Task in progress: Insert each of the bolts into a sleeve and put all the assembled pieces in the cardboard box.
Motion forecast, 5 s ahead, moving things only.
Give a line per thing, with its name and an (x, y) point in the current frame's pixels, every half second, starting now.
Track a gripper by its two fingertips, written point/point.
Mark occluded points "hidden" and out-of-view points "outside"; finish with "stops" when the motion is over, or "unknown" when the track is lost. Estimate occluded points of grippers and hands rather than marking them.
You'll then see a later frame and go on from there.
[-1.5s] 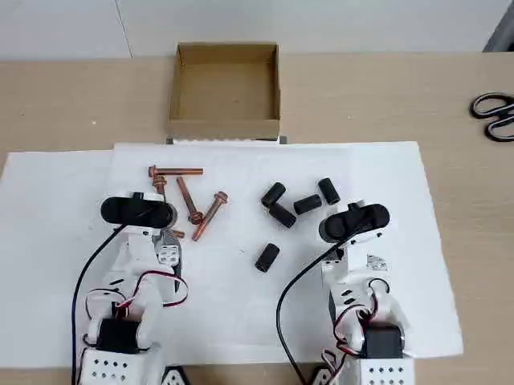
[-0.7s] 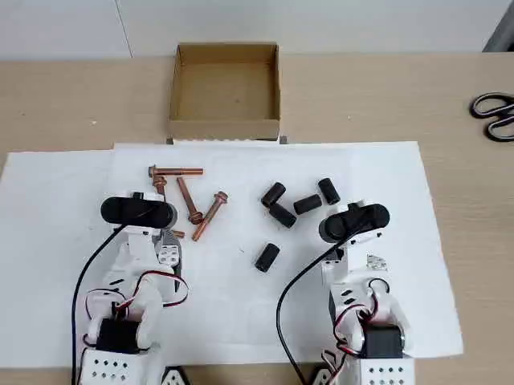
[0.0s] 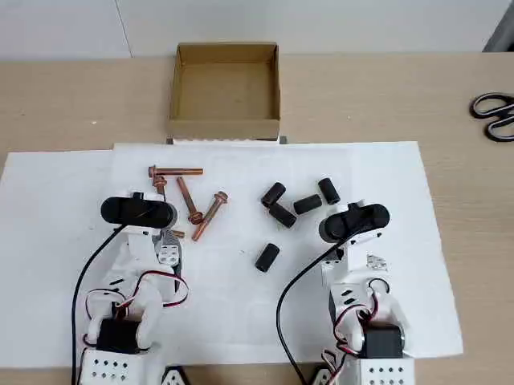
left gripper: (167, 227)/(160, 226) (167, 227)/(160, 226) (167, 227)/(160, 226) (167, 227)/(160, 226) (167, 227)/(160, 226) (167, 227)/(160, 226) (170, 229)/(163, 228) (178, 228)/(153, 226) (184, 214)/(149, 211) stops
right gripper: (339, 233)/(332, 234) (339, 233)/(332, 234) (339, 233)/(332, 234) (346, 233)/(338, 235) (368, 231)/(359, 233) (397, 225)/(384, 223) (396, 214)/(375, 211) (365, 186)/(340, 191) (355, 183)/(328, 191) (344, 185)/(318, 194) (341, 188)/(316, 197)

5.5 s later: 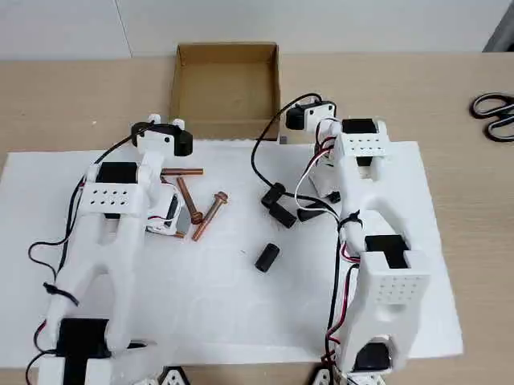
black sleeve: (330, 190) (334, 182) (355, 184) (375, 187) (375, 188) (374, 189) (374, 189) (374, 189) (380, 182) hidden (369, 233)
copper bolt: (210, 216) (210, 216) (210, 216) (210, 216) (210, 216) (210, 216) (210, 216) (215, 220) (211, 189) (210, 185) (214, 170)
left gripper: (186, 217)/(148, 213) (186, 217)/(150, 213) (200, 212)/(169, 206) (214, 207)/(188, 200) (219, 211)/(193, 201) (224, 215)/(199, 202) (229, 217)/(206, 205) (226, 217)/(215, 209) (222, 185)/(210, 180) (220, 175)/(207, 171) (222, 154)/(207, 152)
right gripper: (337, 186)/(322, 193) (341, 178)/(325, 185) (363, 181)/(345, 185) (384, 184)/(365, 184) (383, 186)/(365, 186) (383, 187)/(365, 187) (383, 187)/(365, 187) (383, 187)/(365, 187) (389, 178)/(369, 179) (384, 199)/(363, 203) (371, 224)/(351, 231)

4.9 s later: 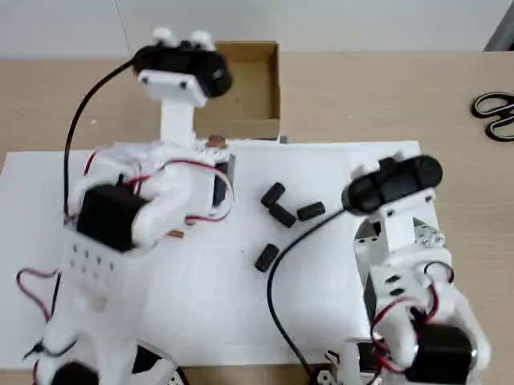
black sleeve: (369, 233) hidden hidden (259, 253) (258, 253) hidden hidden hidden hidden hidden (310, 199)
copper bolt: (214, 167) (213, 184) (226, 205) (237, 224) (242, 231) (252, 245) (254, 248) hidden (266, 252) hidden (311, 198)
left gripper: (224, 152)/(209, 148) (213, 163)/(198, 166) (226, 185)/(210, 188) (238, 204)/(220, 207) (244, 214)/(226, 217) (253, 234)/(237, 231) (256, 240)/(239, 235) (254, 238)/(226, 226) (222, 220)/(204, 213) (183, 222)/(175, 220) (178, 235)/(171, 234)
right gripper: (380, 224)/(360, 230) (334, 225)/(315, 233) (297, 235)/(277, 245) (267, 244)/(247, 255) (267, 246)/(248, 257) (266, 247)/(249, 259) (266, 247)/(249, 260) (262, 247)/(245, 259) (268, 246)/(252, 259) (301, 235)/(283, 245) (315, 198)/(295, 206)

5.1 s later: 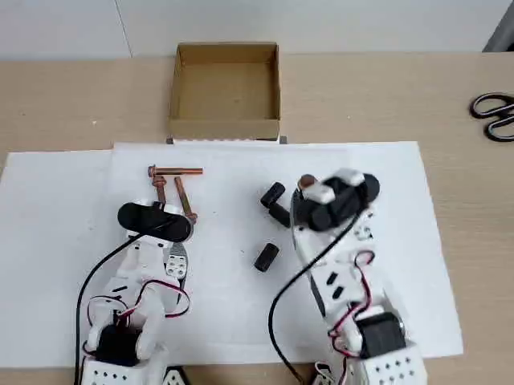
black sleeve: (310, 199) hidden (256, 64) hidden (243, 100) hidden (256, 100) stops
copper bolt: (311, 198) hidden hidden hidden (244, 102) (256, 101) stops
right gripper: (317, 190)/(296, 197) (288, 113)/(270, 121) (264, 63)/(248, 70) (269, 73)/(246, 81) (279, 111)/(255, 118) (296, 176)/(274, 184) (297, 201)/(271, 213) (292, 202)/(270, 219) (289, 204)/(270, 220) (286, 206)/(270, 220) (284, 208)/(271, 221)

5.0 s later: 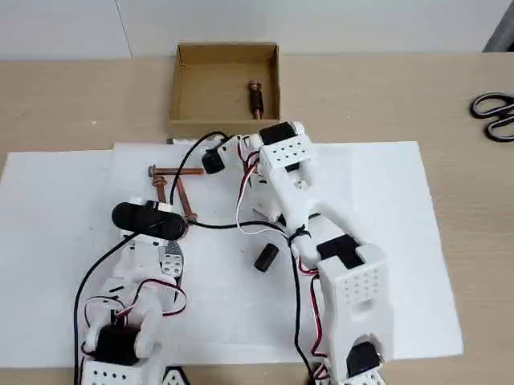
black sleeve: (280, 217) (276, 217) (332, 189) (363, 225) (395, 261) (417, 285) (421, 287) stops
left gripper: (173, 236)/(166, 234) (173, 236)/(166, 234) (170, 236)/(163, 234) (155, 230)/(148, 231) (140, 223)/(133, 229) (133, 222)/(126, 230) (147, 219)/(130, 241) (154, 217)/(138, 243) (162, 217)/(144, 243) (164, 216)/(146, 240) (152, 222)/(142, 236)
right gripper: (284, 208)/(271, 221) (281, 209)/(268, 221) (340, 184)/(322, 191) (372, 222)/(354, 224) (404, 260)/(386, 256) (426, 285)/(408, 278) (431, 287)/(412, 279) stops

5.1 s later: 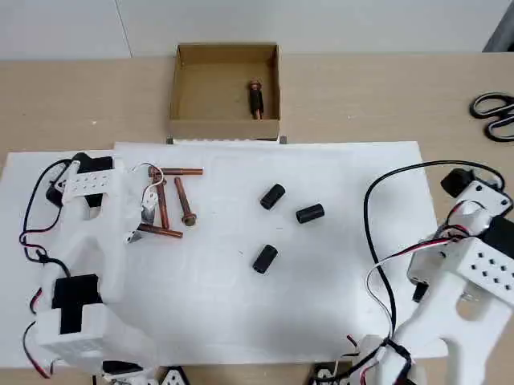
black sleeve: (422, 287) (422, 287) (435, 256) (399, 236) (330, 232) hidden hidden hidden hidden hidden hidden
copper bolt: (154, 229) (151, 231) (155, 189) (160, 191) (160, 188) (187, 212) (214, 229) (234, 241) (236, 239) (240, 245) (250, 261)
left gripper: (149, 223)/(141, 236) (148, 223)/(141, 233) (151, 173)/(142, 182) (152, 166)/(141, 174) (154, 168)/(141, 177) (184, 195)/(169, 203) (214, 211)/(197, 217) (236, 223)/(218, 227) (238, 222)/(220, 226) (243, 229)/(224, 232) (251, 253)/(234, 250)
right gripper: (432, 287)/(414, 279) (432, 287)/(414, 279) (446, 254)/(425, 247) (411, 234)/(388, 232) (340, 224)/(319, 229) (282, 246)/(263, 256) (265, 256)/(247, 267) (260, 260)/(243, 271) stops

